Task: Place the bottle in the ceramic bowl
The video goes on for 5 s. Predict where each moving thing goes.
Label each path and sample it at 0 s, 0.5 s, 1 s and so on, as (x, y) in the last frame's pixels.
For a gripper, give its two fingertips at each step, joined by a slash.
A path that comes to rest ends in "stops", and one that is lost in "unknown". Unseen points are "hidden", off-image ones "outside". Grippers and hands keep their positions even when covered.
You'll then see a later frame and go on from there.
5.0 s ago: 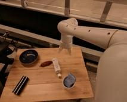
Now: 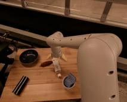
small white bottle: (57, 67) (56, 66) (54, 65) (53, 64) (52, 63) (51, 62) (49, 60) (48, 59) (47, 58) (45, 57) (44, 56)
robot's right gripper: (49, 61)/(66, 62) (49, 62)/(65, 63) (49, 64)/(65, 65) (50, 66)/(65, 67) (52, 68)/(63, 69) (56, 68)/(60, 69) (57, 65)/(59, 65) (55, 61)/(57, 61) (52, 58)/(55, 58) (49, 57)/(52, 57) (44, 56)/(47, 56)

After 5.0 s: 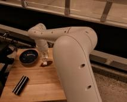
small white bottle: (44, 56) (43, 56) (42, 56) (40, 56) (39, 56) (38, 56) (37, 56) (35, 56) (34, 56) (33, 56) (32, 56)
robot's right gripper: (44, 56)/(47, 56) (42, 56)/(45, 56) (41, 57)/(44, 56) (41, 57)/(43, 56) (37, 58)/(40, 57) (36, 59)/(39, 58) (35, 59)/(37, 58) (34, 59)/(37, 58) (32, 57)/(35, 56) (30, 58)/(36, 56) (30, 58)/(35, 56)

